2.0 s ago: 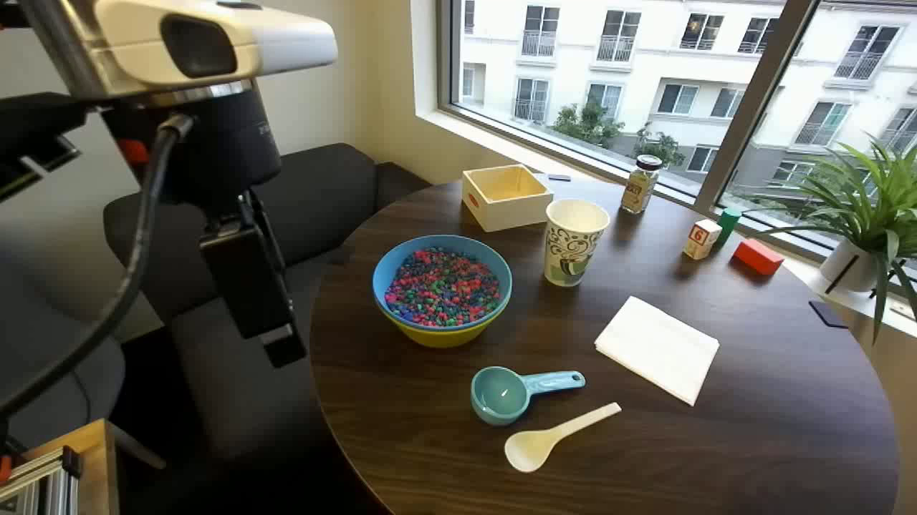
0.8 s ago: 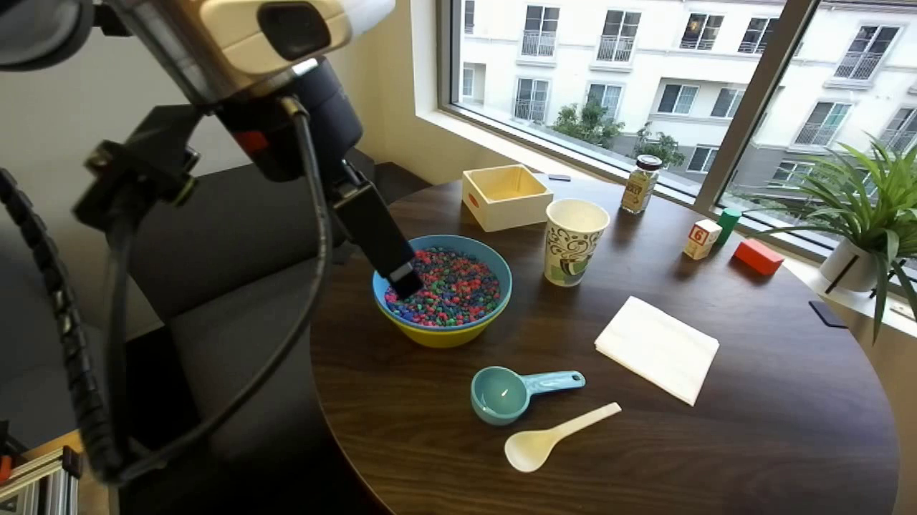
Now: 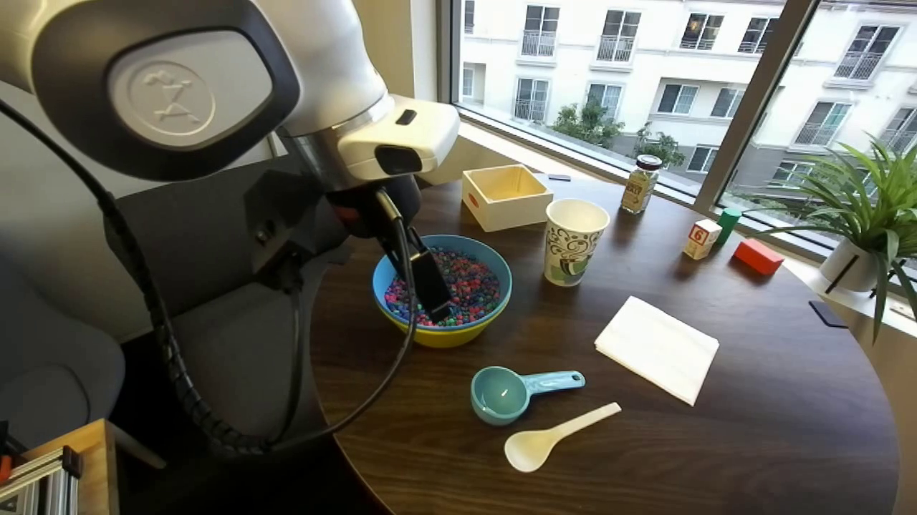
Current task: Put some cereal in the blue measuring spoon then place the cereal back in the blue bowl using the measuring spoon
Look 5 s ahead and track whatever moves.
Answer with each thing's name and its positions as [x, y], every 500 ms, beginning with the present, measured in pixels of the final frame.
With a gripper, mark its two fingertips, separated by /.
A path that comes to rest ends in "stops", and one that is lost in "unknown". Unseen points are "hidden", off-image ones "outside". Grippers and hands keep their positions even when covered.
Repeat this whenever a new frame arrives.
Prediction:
pinch of colourful cereal: [447, 293] [447, 293] [447, 293] [447, 293] [447, 293] [447, 293] [462, 280] [481, 318] [489, 363] [493, 381] [497, 398]
gripper: [443, 316]/[411, 274] [444, 321]/[414, 277] [455, 318]/[428, 277] [452, 320]/[430, 284] [451, 308]/[440, 292] [448, 300]/[446, 297] [463, 277]/[461, 274] [492, 321]/[490, 318] [495, 368]/[493, 365] [496, 385]/[495, 381] [512, 402]/[496, 359]

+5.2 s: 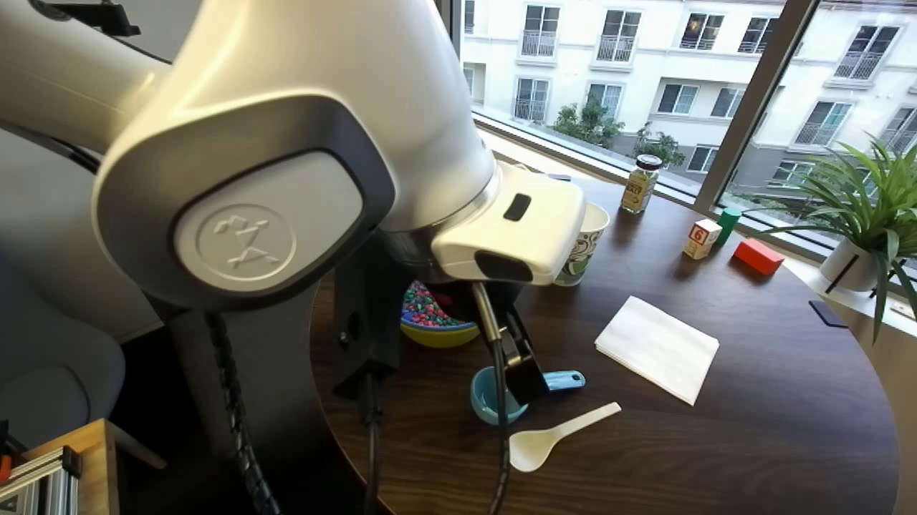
gripper: [534, 392]/[508, 336] [532, 305]/[497, 253] [480, 281]/[450, 238] [467, 295]/[449, 267] [461, 296]/[452, 283] [459, 293]/[455, 287] [476, 273]/[472, 268] [509, 298]/[506, 291] [508, 364]/[505, 355] [498, 386]/[495, 377] [502, 392]/[499, 381]

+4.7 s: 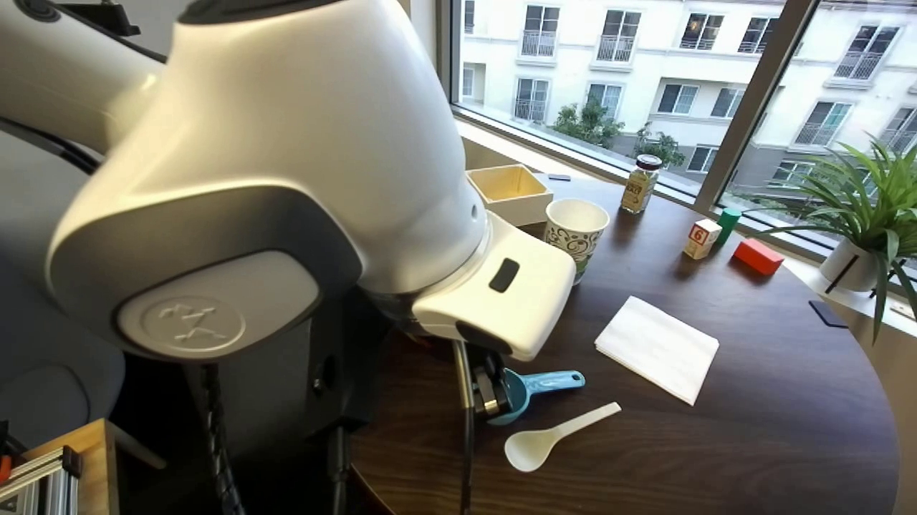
gripper: [499, 389]/[496, 380] [504, 399]/[497, 375] [530, 407]/[507, 339] [553, 416]/[525, 338] [560, 415]/[532, 343] [564, 411]/[540, 355] [563, 405]/[542, 359] [555, 394]/[542, 364] [554, 392]/[541, 365] [549, 381]/[546, 375] [550, 380]/[547, 375]

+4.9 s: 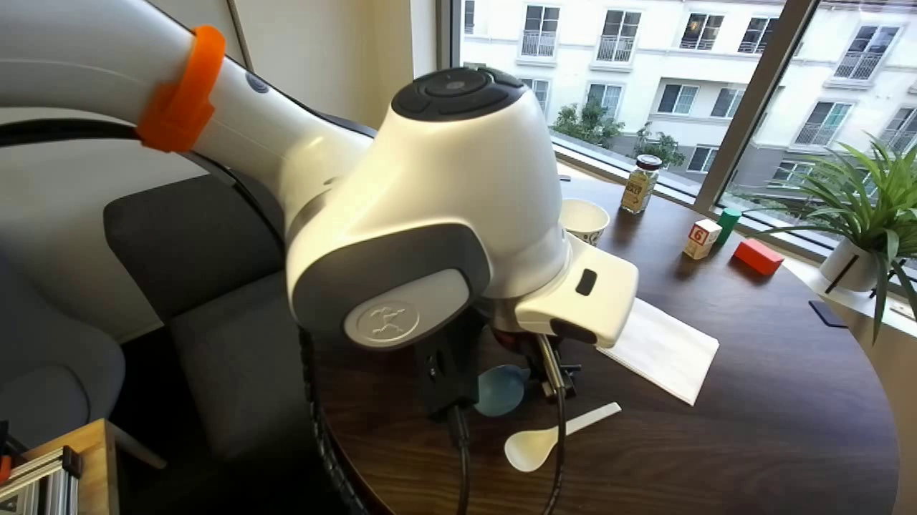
blue measuring spoon: [519, 385] [523, 335] [527, 286] [526, 239] [505, 224] [494, 218] [491, 213] [491, 212] [491, 212] [500, 226] [501, 245]
pinch of colourful cereal: hidden hidden hidden hidden hidden [473, 257] [472, 262] [470, 270] [467, 278] stops
gripper: [549, 381]/[547, 375] [571, 357]/[568, 351] [584, 294]/[581, 289] [558, 225]/[555, 222] [534, 215]/[530, 212] [520, 207]/[516, 206] [522, 192]/[518, 192] [521, 185]/[516, 186] [521, 189]/[517, 190] [535, 207]/[531, 205] [540, 232]/[537, 227]

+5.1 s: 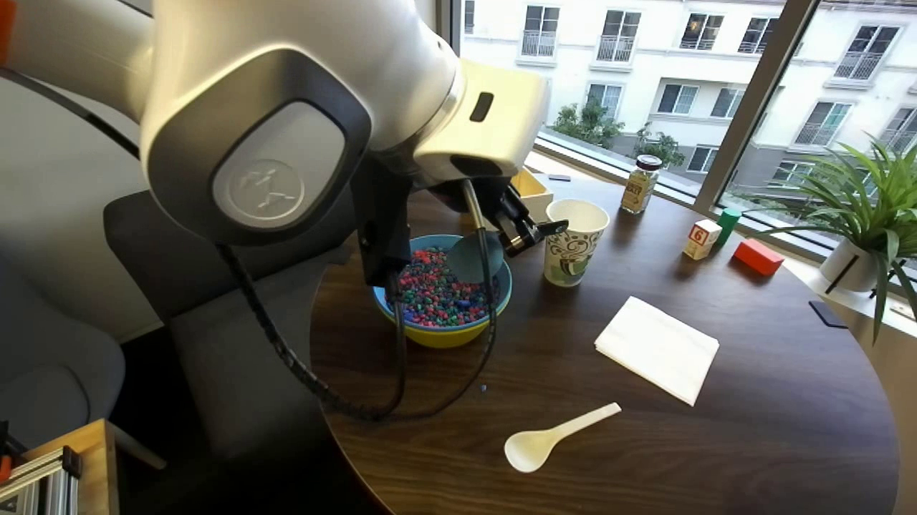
blue measuring spoon: [497, 250] [504, 260] [513, 280] [524, 304] [534, 329] [534, 339] [533, 346] [535, 355] [541, 364] [546, 370] [546, 370]
gripper: [535, 240]/[533, 236] [536, 242]/[534, 237] [562, 288]/[561, 283] [584, 306]/[583, 300] [596, 329]/[596, 323] [599, 340]/[599, 333] [587, 349]/[586, 343] [578, 357]/[577, 348] [586, 379]/[581, 331] [615, 394]/[601, 318] [617, 377]/[598, 302]

